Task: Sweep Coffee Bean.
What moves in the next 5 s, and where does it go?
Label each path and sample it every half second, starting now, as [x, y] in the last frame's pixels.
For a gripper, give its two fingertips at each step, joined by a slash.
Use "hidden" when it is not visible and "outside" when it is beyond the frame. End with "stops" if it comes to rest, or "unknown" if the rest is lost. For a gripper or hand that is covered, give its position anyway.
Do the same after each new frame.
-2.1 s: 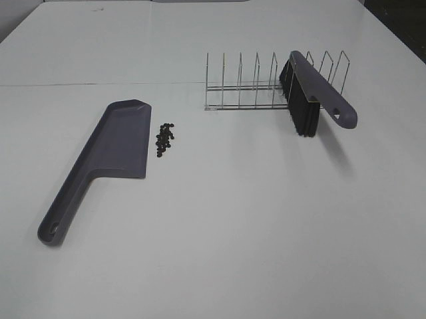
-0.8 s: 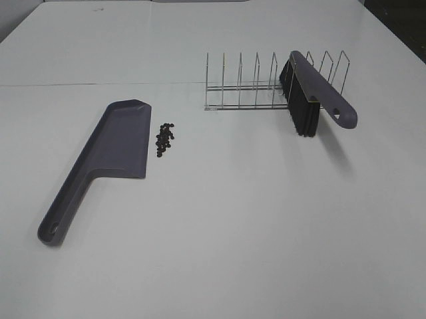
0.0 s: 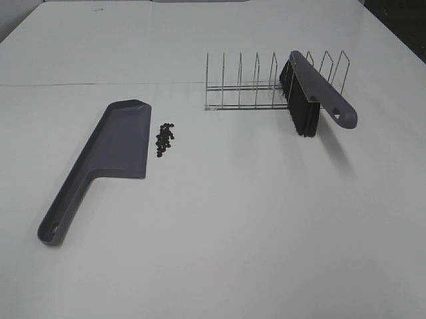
left gripper: outside outside outside outside outside outside outside outside [19, 148]/[71, 147] [44, 173]/[92, 173] [52, 191]/[93, 192]

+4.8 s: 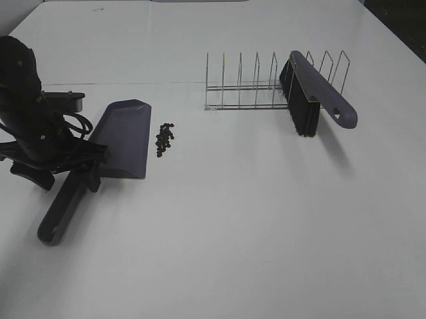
gray dustpan: [104, 160] [104, 160] [102, 161] [95, 138] [90, 135] [90, 136] [90, 135] stops
left gripper: [49, 190]/[95, 191] [56, 192]/[91, 194] [59, 192]/[87, 195] [49, 170]/[77, 173] [42, 166]/[72, 170] [42, 166]/[71, 170] [42, 166]/[72, 170] stops
right gripper: outside outside outside outside outside outside outside [309, 23]/[360, 18] [308, 52]/[348, 47] [306, 82]/[335, 75] [308, 94]/[330, 87]

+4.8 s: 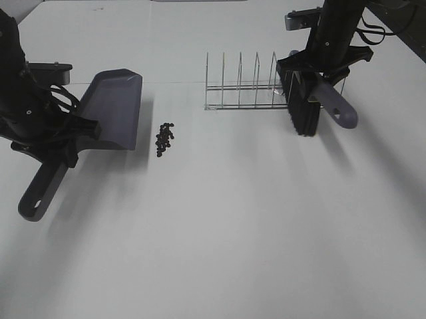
gray dustpan: [91, 132] [91, 132] [91, 132] [91, 132] [91, 132] [87, 173] [93, 179] stops
gray brush with black bristles: [313, 94] [319, 83] [326, 66] [317, 43] [297, 53] [299, 114] [288, 138] [248, 158] [192, 165] [165, 143] [188, 88]
dark coffee beans: [164, 138] [164, 138] [164, 138] [164, 138] [164, 138] [164, 138] [164, 138] [164, 138] hidden [119, 161] [119, 161]
left gripper: [43, 163]/[73, 167] [43, 163]/[73, 167] [43, 163]/[73, 167] [43, 163]/[73, 167] [43, 163]/[73, 167] [39, 204]/[68, 208] [46, 211]/[75, 215] stops
right gripper: [306, 99]/[328, 92] [311, 86]/[333, 79] [318, 69]/[340, 60] [306, 44]/[331, 35] [281, 57]/[308, 46] [282, 116]/[308, 106] [275, 143]/[298, 134] [237, 164]/[258, 154] [179, 171]/[200, 161] [152, 151]/[175, 140] [176, 94]/[200, 81]

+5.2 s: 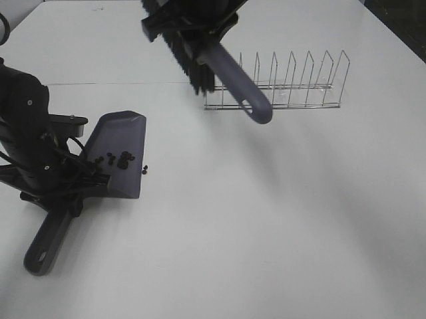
gray brush with black bristles: [206, 58] [313, 50] [271, 95] [218, 143] [181, 156] [157, 137] [224, 88] [305, 85] [353, 121] [345, 124] [332, 115]
dark coffee beans: [119, 161] [119, 161] [119, 161] [119, 161] [116, 162] [110, 163] stops
right gripper: [194, 62]/[218, 50] [300, 49]/[326, 37] [257, 95]/[283, 84] [205, 146]/[228, 135] [168, 161]/[191, 150] [145, 144]/[170, 132] [211, 88]/[238, 75] [291, 86]/[319, 74] [341, 123]/[369, 113] [333, 127]/[359, 118] [321, 118]/[346, 110]

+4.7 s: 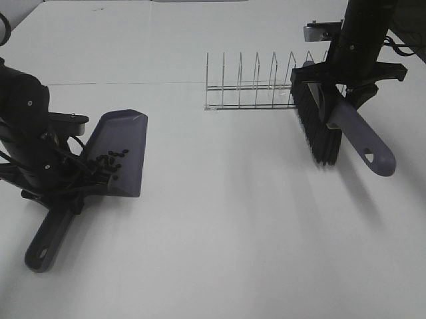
gray dustpan: [97, 177] [97, 177] [97, 176] [97, 176] [97, 176] [101, 176] [124, 173] [145, 171] [149, 170] stops
gray brush with black bristles: [337, 120] [328, 111] [320, 103] [314, 95] [317, 94] stops
dark coffee beans: [109, 162] [109, 162] [109, 162] [109, 161] [109, 161] [114, 161] [135, 159] [156, 157] stops
left gripper: [50, 209]/[78, 214] [50, 209]/[78, 214] [50, 208]/[78, 213] [50, 208]/[78, 213] [50, 208]/[78, 213] [55, 207]/[83, 212] [80, 204]/[107, 209] [104, 201]/[130, 205] [89, 183]/[127, 188] [19, 129]/[59, 137] outside
right gripper: [325, 123]/[350, 114] [318, 114]/[343, 106] [311, 105]/[335, 98] [303, 92]/[332, 87] [293, 66]/[343, 67] outside outside [425, 216]/[425, 213] outside outside outside

